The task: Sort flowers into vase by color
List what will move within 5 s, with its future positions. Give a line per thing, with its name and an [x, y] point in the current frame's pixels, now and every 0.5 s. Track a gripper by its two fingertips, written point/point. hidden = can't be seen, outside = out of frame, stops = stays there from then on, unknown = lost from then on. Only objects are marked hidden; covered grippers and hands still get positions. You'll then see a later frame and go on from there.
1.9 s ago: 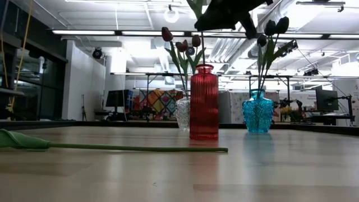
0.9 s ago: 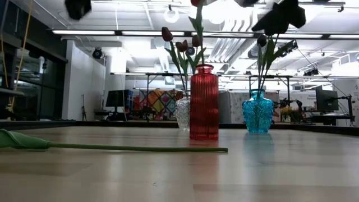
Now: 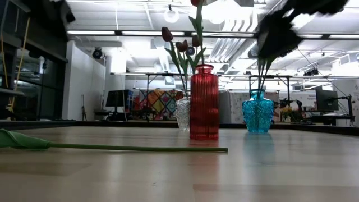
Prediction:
red tulip: [81, 146] [81, 146] [81, 146] [80, 145] [86, 93] hidden hidden hidden [191, 3] [190, 14] [190, 28]
robot's left gripper: [66, 43]/[50, 25] [98, 17]/[97, 3] [99, 16]/[98, 3] [98, 15]/[95, 1] outside outside outside outside stops
robot's right gripper: [287, 19]/[259, 58] [117, 79]/[128, 93] [3, 150]/[55, 141] [73, 155]/[76, 154] [112, 93]/[112, 93] [194, 18]/[194, 18] outside outside outside [189, 3]/[189, 3] [189, 6]/[191, 12]

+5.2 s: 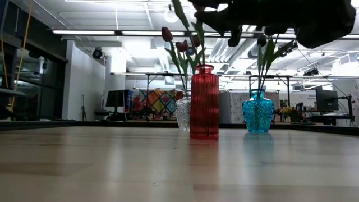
red ribbed glass vase: [204, 103] [204, 103] [204, 103] [204, 103] [197, 104] [189, 104] [183, 104] [177, 105] [172, 106] [167, 106] [158, 108]
red tulip: [203, 61] [203, 61] [203, 61] [203, 61] [195, 62] [188, 65] [184, 65] [179, 66] [174, 68] [168, 70] [157, 72]
red tulip: [190, 34] [197, 54] [198, 57] [198, 57] [191, 59] [183, 62] [178, 64] [173, 65] [168, 67] [163, 68] [154, 70]
robot's left gripper: outside outside outside outside outside [97, 20]/[103, 8] [97, 65]/[99, 45] [96, 94]/[98, 71] [96, 96]/[96, 73] [103, 96]/[105, 75] [107, 96]/[109, 76]
robot's right gripper: outside/[194, 13] outside [229, 33]/[229, 51] [219, 104]/[219, 104] [212, 106]/[212, 106] [201, 97]/[201, 97] [193, 100]/[193, 100] [164, 111]/[164, 111] [182, 117]/[182, 117] [177, 106]/[177, 106] [169, 93]/[169, 93]

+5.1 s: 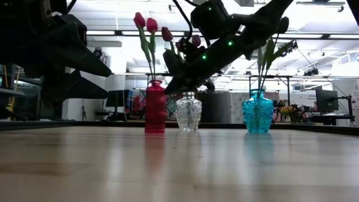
red ribbed glass vase: [155, 108] [144, 108] [134, 108] stops
red tulip: [154, 73] [145, 75] [140, 75] [138, 76] stops
red tulip: [151, 70] [140, 71] [136, 76] [134, 76] stops
robot's left gripper: [107, 96]/[109, 77] [105, 97]/[107, 77] [103, 96]/[103, 74] [106, 79]/[104, 55] [135, 18]/outside [115, 27]/[115, 25] [109, 52]/[109, 52] [108, 57]/[108, 57] [108, 58]/[108, 58] [100, 47]/[100, 47] [90, 17]/[89, 16]
robot's right gripper: [167, 91]/[167, 91] [153, 98]/[153, 98] [140, 101]/[140, 101] [143, 97]/[143, 97] [149, 63]/[149, 63] [207, 22]/[207, 22] [273, 32]/[273, 32] [270, 42]/[270, 42] [282, 64]/[282, 64] [290, 41]/[290, 41] [289, 42]/[289, 42]

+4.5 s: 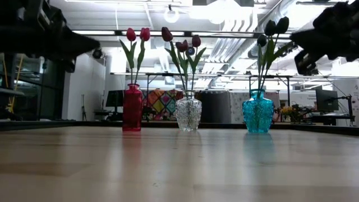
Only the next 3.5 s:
robot's left gripper: [100, 47]/[100, 47] [90, 17]/[89, 16] [91, 45]/[91, 45] [94, 48]/[94, 48] stops

